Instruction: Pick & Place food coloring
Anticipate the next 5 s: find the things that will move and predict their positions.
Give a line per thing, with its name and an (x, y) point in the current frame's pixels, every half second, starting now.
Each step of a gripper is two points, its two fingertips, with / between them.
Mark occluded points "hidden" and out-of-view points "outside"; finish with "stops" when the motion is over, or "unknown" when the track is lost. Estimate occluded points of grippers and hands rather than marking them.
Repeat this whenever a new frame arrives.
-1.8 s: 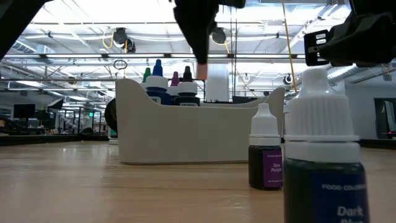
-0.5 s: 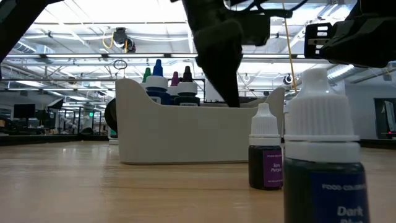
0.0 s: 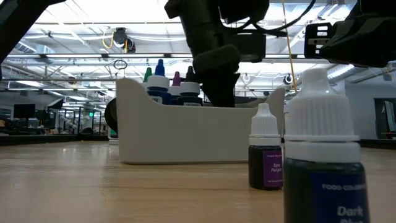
robot's left gripper: (234, 127)/(235, 128) (235, 128)/(235, 129) (254, 27)/(260, 5) outside (111, 36)/(111, 35) (122, 26)/(122, 26) (99, 7)/(97, 5) stops
robot's right gripper: (323, 59)/(323, 59) (322, 58)/(322, 58) (320, 40)/(320, 40) (342, 24)/(342, 24) (332, 31)/(332, 31) outside outside/(363, 30) (365, 135)/(313, 129) (319, 138)/(285, 131) (311, 167)/(282, 153) (306, 160)/(287, 154)

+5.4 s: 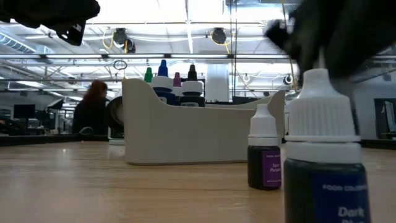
small dark food coloring bottle: (334, 102) (265, 47) (246, 58) (245, 94) (224, 90) hidden hidden hidden hidden hidden hidden
robot's left gripper: (101, 5)/(98, 2) (101, 2)/outside (101, 2)/(98, 0) (108, 10)/(106, 9) (113, 20)/(111, 19) (113, 21)/(111, 20) (113, 22)/(111, 20) (114, 24)/(112, 23) (92, 6)/(88, 2) (114, 1)/outside outside
robot's right gripper: (326, 116)/(314, 118) (247, 9)/(245, 12) (239, 85)/(237, 85) (242, 104)/(240, 104) (222, 95)/(220, 94) (206, 127)/(205, 126) (210, 125)/(207, 122) (246, 57)/(240, 60) outside outside (341, 24)/(341, 25)

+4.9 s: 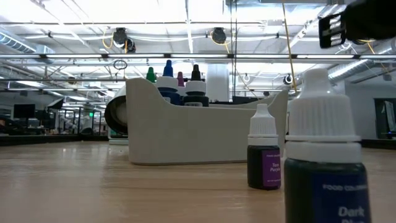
taro purple food coloring bottle: (265, 151) (265, 151) (265, 151) (265, 151) (263, 149) (261, 114) (246, 40) (229, 97) hidden hidden hidden
robot's left gripper: outside (294, 14)/outside (278, 106)/(280, 90) (270, 145)/(266, 142) (270, 144)/(271, 142) (285, 80)/(285, 74) (249, 46)/(250, 44) (229, 103)/(230, 103) (222, 115)/(223, 115) (224, 115)/(226, 116) (226, 82)/(228, 79)
robot's right gripper: (345, 14)/(345, 15) (342, 58)/(342, 58) stops

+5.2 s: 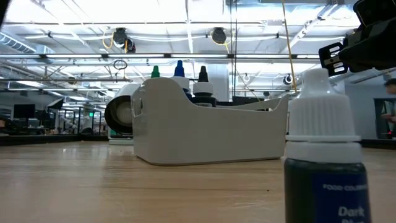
dark blue food coloring bottle: (324, 162) (324, 162) (324, 162) (324, 162) (324, 162) (324, 162) (330, 148) (336, 133) (326, 122) (294, 118) (262, 113)
robot's left gripper: (204, 5)/outside outside (121, 47)/(121, 46) (122, 50)/(121, 49) (116, 44)/(115, 43) stops
robot's right gripper: (344, 60)/(344, 60) (329, 47)/(329, 47) (317, 24)/(317, 24) (297, 29)/(264, 37) (392, 43)/(238, 65) (364, 113)/(240, 111) outside/(251, 186) (372, 222)/(282, 192) outside (239, 80)/(237, 80) (247, 114)/(244, 114)

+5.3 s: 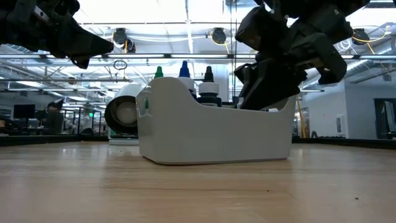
white plastic bin with bottles: (213, 127) (223, 126) (223, 126) (223, 126) (223, 126) (226, 126) (241, 128) (256, 129) (257, 129) (255, 129) (251, 129)
robot's left gripper: (116, 46)/(115, 45) (116, 46)/(115, 45) (115, 47)/(115, 45) (103, 78)/(103, 78) (131, 88)/(131, 88) (167, 134)/(167, 134) (179, 142)/(179, 142) (187, 144)/(187, 144) (188, 144)/(189, 144) (187, 146)/(188, 146) (160, 121)/(161, 121)
robot's right gripper: (243, 129)/(240, 129) (250, 136)/(242, 134) (247, 81)/(241, 81) (285, 72)/(284, 72) (304, 114)/(304, 114) (297, 123)/(297, 123) (300, 143)/(300, 142) (310, 153)/(310, 153) (311, 152)/(311, 152) (310, 151)/(310, 151) (311, 127)/(311, 127)

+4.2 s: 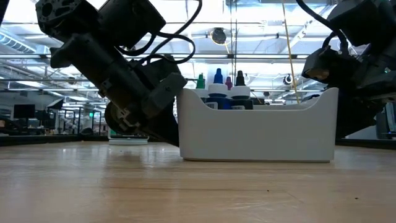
robot's left gripper: (188, 145)/(189, 145) (179, 148)/(180, 148) (155, 82)/(155, 82) (144, 13)/(144, 13) (105, 22)/(105, 22) (94, 41)/(94, 41) (93, 52)/(93, 52) (98, 62)/(96, 61) (98, 57)/(98, 57) stops
robot's right gripper: (311, 152)/(311, 152) (308, 149)/(308, 149) (319, 110)/(319, 110) (302, 25)/(302, 25) (312, 43)/(312, 43) (315, 47)/(315, 47) (313, 66)/(313, 66) stops

